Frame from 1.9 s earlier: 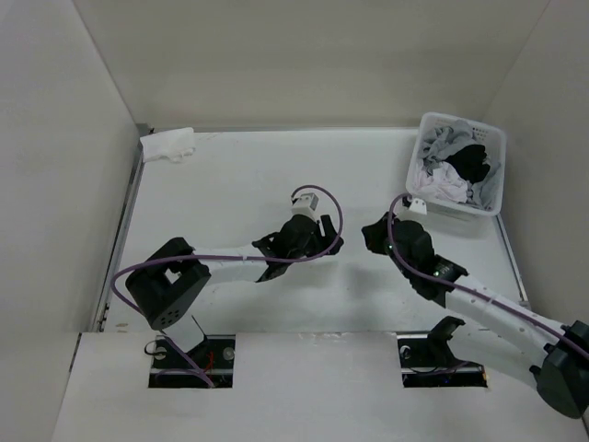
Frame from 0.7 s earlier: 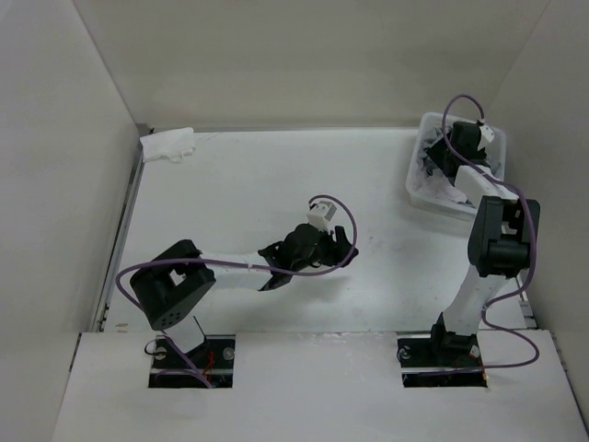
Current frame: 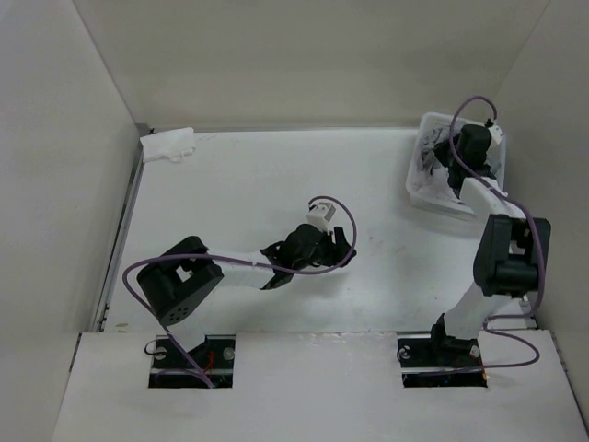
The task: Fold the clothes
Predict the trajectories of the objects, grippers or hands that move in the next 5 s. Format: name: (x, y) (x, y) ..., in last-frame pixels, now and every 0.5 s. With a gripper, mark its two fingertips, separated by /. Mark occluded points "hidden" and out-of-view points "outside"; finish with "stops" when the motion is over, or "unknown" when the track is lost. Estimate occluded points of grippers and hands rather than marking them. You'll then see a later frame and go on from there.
gray tank top: (446, 147) (457, 146) (401, 175) (346, 203) (292, 231) (264, 245) (271, 224) (277, 205) stops
robot's left gripper: (340, 247)/(355, 251) (337, 243)/(351, 245) (287, 203)/(300, 199) (249, 190)/(261, 182) (231, 220)/(242, 210) (227, 250)/(239, 240) (244, 237)/(246, 236) (247, 160)/(248, 159) (250, 168)/(259, 162) (239, 217)/(249, 212) (249, 232)/(254, 228)
robot's right gripper: (439, 143)/(439, 143) (512, 70)/(512, 70) (441, 65)/(441, 65) (300, 155)/(300, 155) (280, 255)/(290, 252) (281, 247)/(295, 245) (286, 238)/(286, 238) (302, 213)/(302, 213) (298, 275)/(308, 275) (319, 231)/(324, 233) (294, 221)/(301, 222)

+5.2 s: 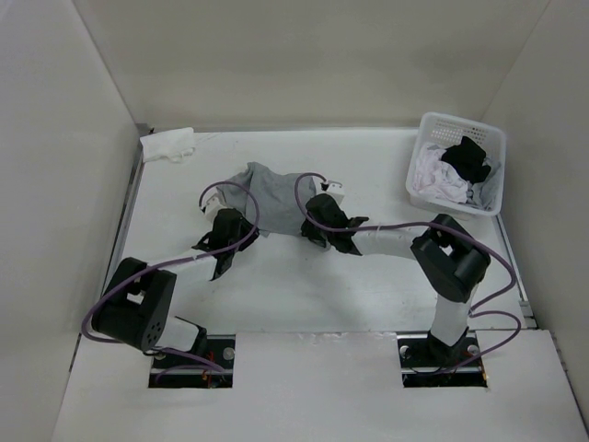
gray tank top: (274, 202) (274, 202) (274, 200) (280, 200) (280, 201) (286, 211) (294, 223) (278, 186) (298, 120) (299, 185) (282, 218)
robot's left gripper: (251, 232)/(256, 228) (253, 234)/(258, 230) (249, 237)/(254, 232) (262, 233)/(265, 229) (267, 227)/(268, 225) (212, 162)/(213, 161) (132, 130)/(132, 129) (209, 119)/(210, 118) (164, 24)/(165, 22) (207, 126)/(208, 125) (179, 194)/(180, 193)
robot's right gripper: (303, 227)/(309, 228) (304, 229)/(305, 229) (308, 213)/(308, 213) (340, 197)/(340, 197) (341, 195)/(341, 195) (374, 174)/(374, 174) (469, 129)/(469, 129) (346, 106)/(346, 106) outside (377, 145)/(377, 145) (371, 241)/(371, 241)

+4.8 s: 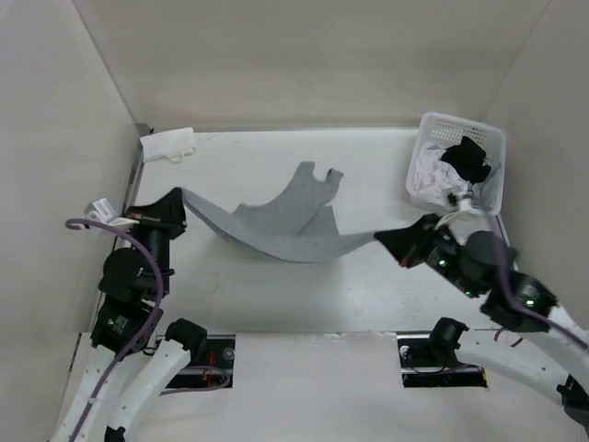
gray tank top: (283, 223) (280, 210) (270, 201) (276, 90) (276, 123) (276, 170) (276, 215) (277, 197) (279, 182) (280, 176) (280, 176)
robot's left gripper: (176, 187)/(177, 186) (109, 91)/(110, 90) (174, 79)/(176, 78) (136, 38)/(137, 36) (188, 194)/(189, 192) (190, 252)/(191, 251) (191, 227)/(191, 225) (190, 157)/(191, 155) (207, 126)/(208, 123) (211, 167)/(219, 156) (207, 223)/(213, 211)
robot's right gripper: (377, 230)/(377, 230) (448, 91)/(448, 91) (359, 74)/(359, 74) (390, 13)/(390, 13) (363, 203)/(363, 203) (358, 294)/(358, 294) (359, 229)/(359, 229) (359, 154)/(359, 154) (347, 115)/(349, 117) (344, 157)/(344, 157) (348, 209)/(358, 215)

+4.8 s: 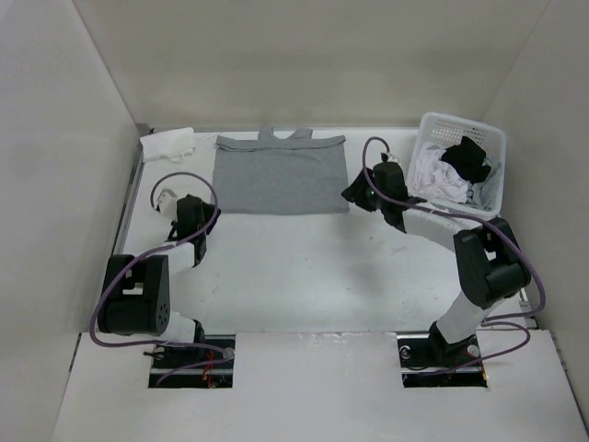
gray tank top: (280, 176) (280, 176) (280, 176) (280, 176) (280, 176) (279, 178) (277, 183) (266, 233) (280, 280) (291, 234) (288, 232)
robot's left gripper: (207, 216)/(214, 205) (209, 218)/(214, 207) (213, 215)/(214, 212) (212, 213)/(212, 212) (208, 215)/(211, 207) (212, 210)/(212, 209) (202, 204)/(203, 202) (152, 190)/(153, 189) (201, 215)/(202, 213) (217, 170)/(217, 168) (208, 206)/(209, 205)
robot's right gripper: (343, 192)/(352, 197) (344, 210)/(353, 215) (344, 208)/(349, 211) (347, 208)/(347, 208) (346, 207)/(349, 209) (347, 208)/(348, 209) (353, 204)/(353, 204) (394, 210)/(394, 210) (367, 200)/(367, 200) (357, 165)/(357, 165) (361, 202)/(361, 202)

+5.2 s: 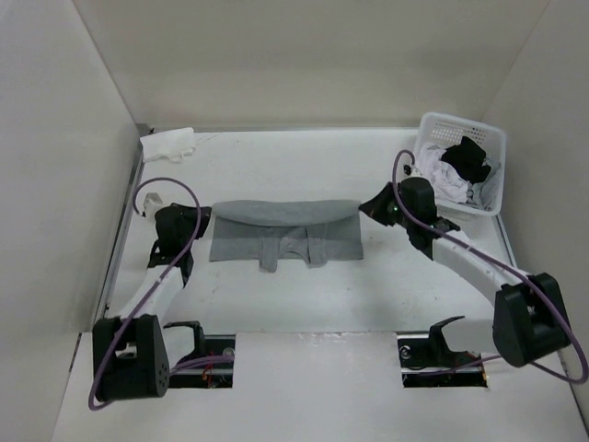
gray tank top: (286, 232) (287, 238) (290, 242) (291, 244) (291, 244) (286, 244) (281, 245) (303, 247) (283, 247) (274, 248) (275, 247)
robot's left gripper: (207, 208)/(208, 207) (202, 230)/(202, 229) (202, 255)/(203, 252) (218, 234)/(222, 228) (302, 243)/(309, 240) (283, 250)/(290, 247) (284, 238)/(290, 234) (281, 233)/(287, 230) (233, 211)/(239, 206) (237, 218)/(242, 213) (252, 250)/(259, 246)
robot's right gripper: (361, 206)/(361, 206) (368, 236)/(368, 236) (373, 256)/(374, 256) (365, 247)/(365, 247) (356, 239)/(367, 245) (344, 242)/(353, 249) (342, 251)/(342, 251) (354, 235)/(355, 235) (265, 228)/(267, 228) (262, 233)/(263, 233) (272, 224)/(285, 223)

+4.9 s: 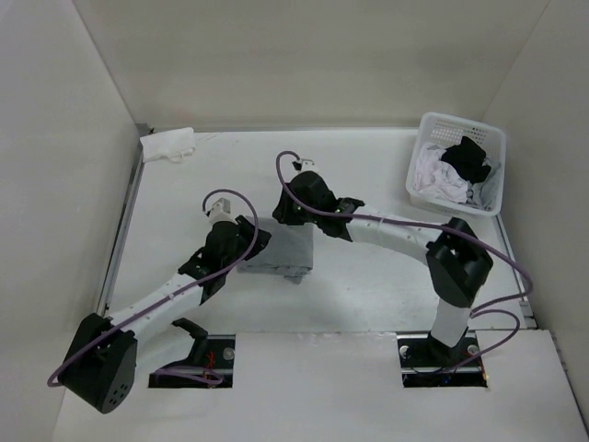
gray tank top: (275, 247) (275, 247) (278, 246) (278, 246) (276, 247) (277, 247) (284, 245) (287, 242) stops
robot's left gripper: (262, 237)/(268, 233) (241, 254)/(249, 248) (237, 259)/(245, 253) (236, 254)/(239, 251) (254, 232)/(259, 228) (240, 242)/(245, 237) (239, 246)/(243, 242) (245, 252)/(249, 249) (245, 264)/(250, 261) (248, 257)/(252, 255) (245, 254)/(250, 251)
robot's right gripper: (273, 214)/(278, 214) (267, 219)/(282, 217) (284, 219)/(289, 218) (289, 216)/(303, 215) (307, 218)/(314, 218) (310, 225)/(314, 226) (320, 217)/(321, 217) stops

